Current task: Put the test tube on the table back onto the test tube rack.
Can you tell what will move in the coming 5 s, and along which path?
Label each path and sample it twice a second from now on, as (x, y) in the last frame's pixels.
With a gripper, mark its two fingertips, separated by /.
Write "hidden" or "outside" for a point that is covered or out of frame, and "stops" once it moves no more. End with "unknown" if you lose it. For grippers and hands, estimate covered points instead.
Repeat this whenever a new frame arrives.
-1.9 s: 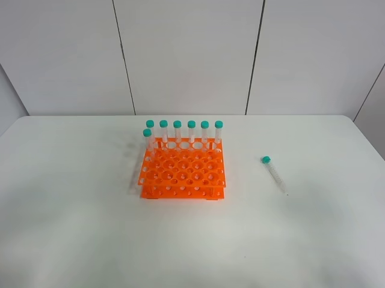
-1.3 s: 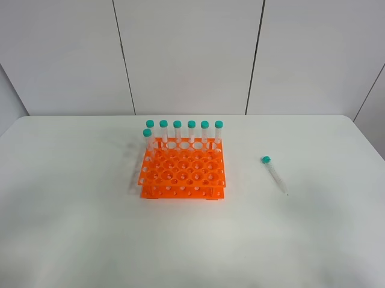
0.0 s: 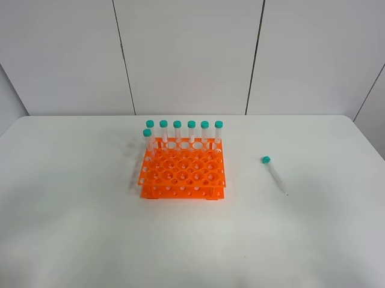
right gripper: outside outside (281, 96)/(309, 96) (269, 139)/(296, 137) (265, 166)/(291, 163) (269, 175)/(294, 172) (272, 182)/(296, 179) (270, 183)/(294, 180) (268, 184)/(292, 181) (267, 185)/(289, 183) (269, 185)/(287, 183)

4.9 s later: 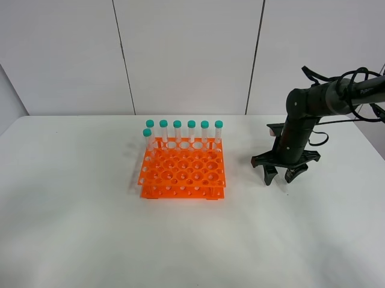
clear test tube with teal cap: (274, 174) (275, 174) (277, 164) (279, 131) (262, 84) (200, 65) (160, 87) (169, 107) (178, 118) (185, 125) (187, 129)
right gripper: (268, 185)/(288, 182) (275, 186)/(283, 184) (277, 176)/(284, 175) (280, 145)/(289, 144) (261, 101)/(269, 100) (200, 78)/(207, 73) (159, 103)/(169, 98) (166, 128)/(177, 122) (174, 140)/(186, 134) (181, 147)/(193, 141) (184, 150)/(196, 144)

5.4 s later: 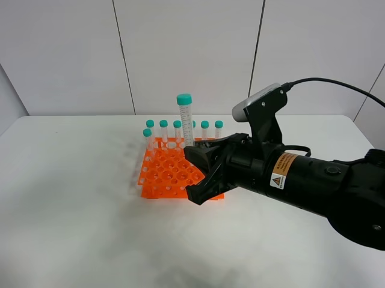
left gripper: outside (57, 151)/(16, 115) (131, 139)/(89, 107) (169, 128)/(132, 102) (184, 119)/(154, 100) (199, 110)/(177, 98) (204, 106)/(187, 98) (203, 107)/(189, 99) stops
right gripper: (185, 152)/(196, 146) (185, 152)/(196, 146) (185, 152)/(196, 146) (184, 152)/(195, 146) (184, 152)/(195, 146) (184, 152)/(195, 146) (181, 153)/(197, 144) (176, 155)/(200, 140) (174, 158)/(204, 137) (223, 162)/(239, 142) (294, 159)/(288, 138)

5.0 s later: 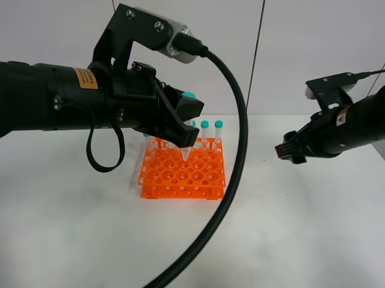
clear test tube with teal cap: (187, 125) (187, 125) (187, 125) (187, 125) (187, 124) (188, 122) (188, 120) (188, 118) stops
left gripper: (202, 108)/(190, 101) (202, 108)/(190, 101) (202, 108)/(190, 101) (202, 108)/(190, 100) (202, 106)/(190, 99) (203, 105)/(191, 97) (203, 103)/(191, 96) stops
right gripper: (292, 160)/(285, 138) (310, 154)/(318, 140) (327, 148)/(350, 142) (341, 144)/(376, 144) outside outside outside outside outside outside outside

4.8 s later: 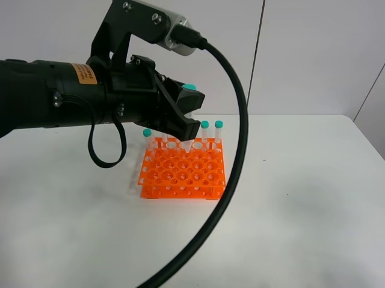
clear test tube with teal cap: (188, 117) (188, 117) (188, 117) (187, 116) (149, 90) (147, 104) (155, 111) (161, 120) (163, 126) stops
left gripper: (203, 100)/(191, 93) (203, 100)/(191, 93) (203, 100)/(191, 93) (202, 99)/(190, 92) (157, 70)/(146, 67) (155, 86)/(145, 84) (161, 94)/(152, 92) (166, 103)/(157, 101) (168, 110)/(159, 108) stops

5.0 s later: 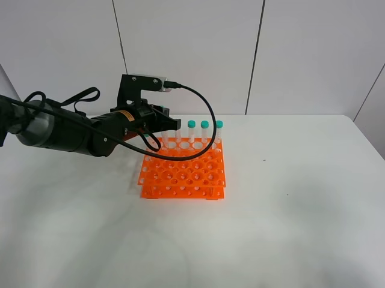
clear test tube with teal cap: (164, 128) (164, 128) (164, 130) (162, 130) (162, 136) (163, 145) (163, 145) (163, 148) (163, 149) (162, 150) (161, 152)
left gripper: (169, 112)/(160, 111) (170, 113)/(161, 111) (169, 114)/(160, 112) (167, 114)/(158, 112) (168, 120)/(159, 118) (168, 129)/(159, 127) (168, 128)/(159, 126) (169, 132)/(160, 130) (169, 132)/(160, 130) (168, 132)/(159, 131) (168, 135)/(159, 134)

